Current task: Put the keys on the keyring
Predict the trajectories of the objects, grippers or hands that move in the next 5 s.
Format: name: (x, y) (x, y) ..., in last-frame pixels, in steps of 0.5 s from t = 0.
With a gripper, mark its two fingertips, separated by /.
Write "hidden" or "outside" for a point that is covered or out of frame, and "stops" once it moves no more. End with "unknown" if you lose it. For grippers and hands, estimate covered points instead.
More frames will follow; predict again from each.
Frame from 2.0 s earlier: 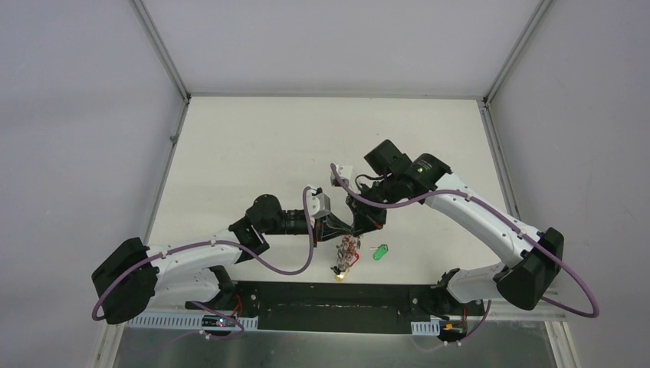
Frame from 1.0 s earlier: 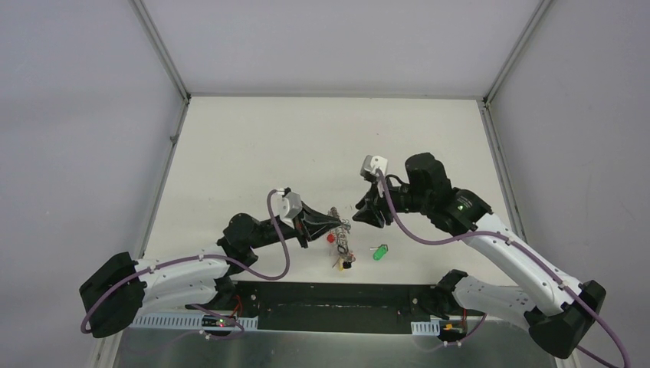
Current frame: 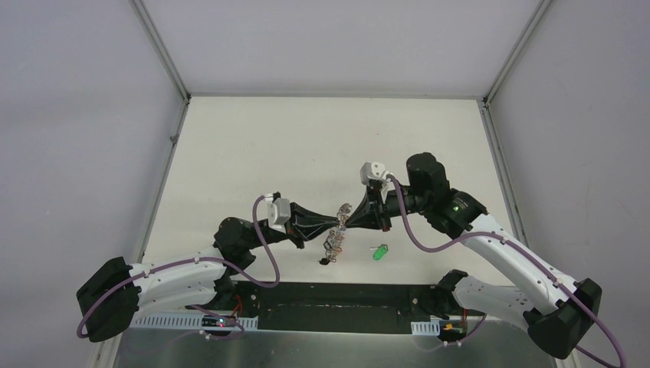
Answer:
large metal keyring disc with tagged keys: (337, 233) (333, 234) (336, 239) (337, 239) (337, 237) (336, 236) (335, 239) (337, 241) (340, 242) (344, 242) (344, 247)
robot's left gripper: (338, 218)/(338, 219) (337, 220)/(338, 220) (338, 220)/(338, 221) (338, 220)/(338, 220) (337, 220)/(337, 220) (337, 220)/(337, 220) (337, 220)/(337, 220) (336, 218)/(336, 218) (325, 206)/(330, 224) (339, 218)/(341, 229) (346, 224)/(346, 229)

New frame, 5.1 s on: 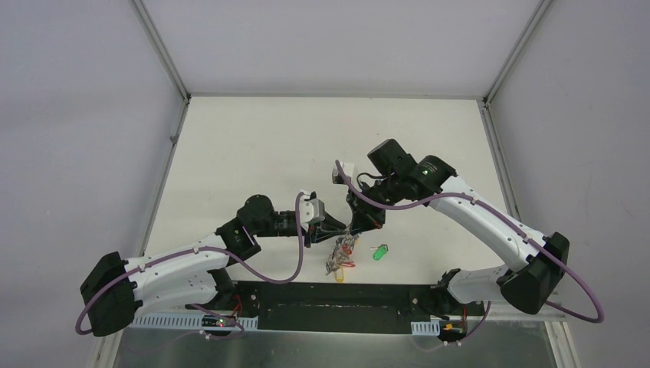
large metal keyring disc with tagged keys: (343, 248) (342, 250) (340, 245) (337, 240) (337, 233) (328, 229) (326, 235) (320, 243) stops
robot's left gripper: (346, 224)/(347, 228) (347, 225)/(347, 227) (342, 215)/(344, 226) (339, 212)/(342, 226) (322, 201)/(329, 215) (312, 203)/(321, 215) (305, 208)/(314, 219) (307, 212)/(315, 224) (322, 220)/(325, 232) stops
robot's right gripper: (351, 232)/(351, 232) (351, 233)/(351, 233) (349, 232)/(349, 232) (345, 226)/(345, 226) (344, 213)/(344, 213) (324, 219)/(324, 219) (312, 221)/(312, 221) (324, 228)/(324, 228) (328, 232)/(328, 232) stops

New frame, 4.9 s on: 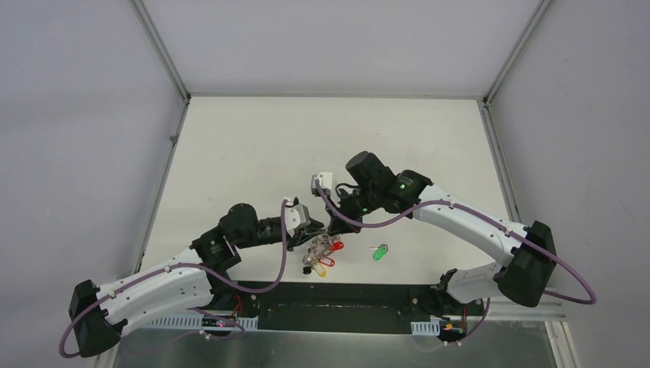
large metal keyring disc with tagged keys: (320, 248) (320, 248) (321, 249) (322, 249) (322, 241) (323, 232) (324, 230) (324, 231) (326, 230) (331, 227) (326, 226)
robot's left gripper: (324, 223)/(325, 227) (328, 223)/(329, 227) (329, 226)/(329, 227) (331, 228)/(331, 228) (325, 222)/(325, 222) (321, 214)/(321, 214) (321, 210)/(321, 210) (324, 212)/(324, 212) (323, 211)/(324, 212) (338, 201)/(338, 202) (312, 216)/(312, 216)
robot's right gripper: (329, 233)/(329, 233) (329, 233)/(329, 233) (330, 233)/(330, 233) (331, 233)/(331, 233) (331, 229)/(332, 220) (334, 219)/(335, 213) (329, 220)/(329, 213) (323, 217)/(324, 216) (332, 219)/(340, 196) (343, 217)/(358, 195) (341, 213)/(361, 196)

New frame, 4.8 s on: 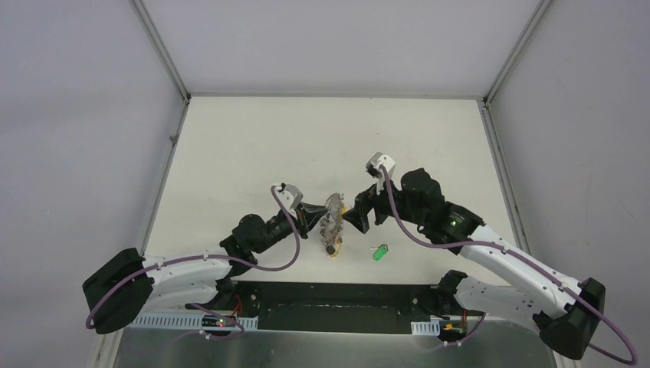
large metal keyring disc with tagged keys: (332, 223) (316, 232) (307, 237) stops
robot's left gripper: (326, 206)/(326, 206) (293, 215)/(303, 221) (278, 212)/(305, 220) (282, 217)/(309, 219) (273, 229)/(297, 220) (268, 239)/(292, 228) (270, 237)/(287, 228) (282, 254)/(291, 249) (290, 257)/(296, 253) stops
robot's right gripper: (343, 214)/(361, 195) (342, 210)/(365, 198) (344, 221)/(368, 215) (334, 230)/(351, 227) (327, 232)/(333, 230) (310, 231)/(315, 229) (307, 240)/(313, 238) (306, 242)/(311, 241) (303, 252)/(303, 252) (302, 258)/(302, 258) (302, 258)/(302, 258)

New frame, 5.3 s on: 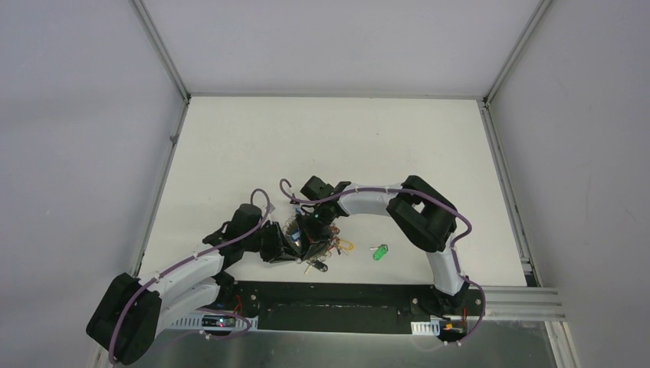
large metal keyring disc with tagged keys: (307, 237) (307, 237) (312, 227) (315, 224) (314, 224) (312, 228) (311, 230) (312, 231) (313, 230) (315, 228) (318, 222)
robot's left gripper: (297, 256)/(299, 254) (301, 256)/(301, 256) (303, 240)/(304, 240) (306, 229)/(306, 229) (309, 226)/(309, 226) (310, 222)/(310, 222) (310, 223)/(310, 223) (310, 220)/(311, 220) (313, 218)/(313, 217) (312, 219)/(312, 219) (309, 214)/(312, 209)
robot's right gripper: (302, 259)/(302, 259) (304, 259)/(304, 259) (304, 242)/(316, 237) (318, 222)/(329, 216) (319, 223)/(326, 218) (313, 231)/(318, 225) (311, 233)/(313, 230) (314, 227)/(314, 227) (317, 225)/(317, 225) (320, 219)/(320, 219) (320, 216)/(320, 216)

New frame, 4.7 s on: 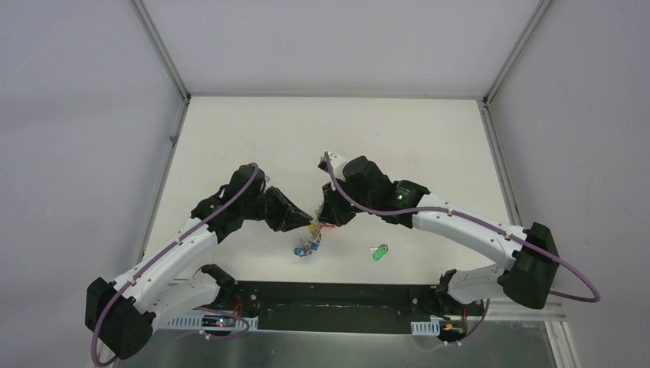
large metal keyring disc with tagged keys: (317, 226) (319, 219) (318, 220) (316, 218) (315, 217) (313, 217) (313, 217) (314, 215) stops
robot's left gripper: (310, 220)/(312, 217) (311, 209)/(316, 205) (314, 224)/(320, 220) (308, 225)/(315, 221) (308, 225)/(315, 221) (301, 229)/(308, 225) (300, 226)/(306, 223) (302, 219)/(308, 216) (304, 219)/(309, 217) (308, 215)/(308, 215) (307, 215)/(310, 213)

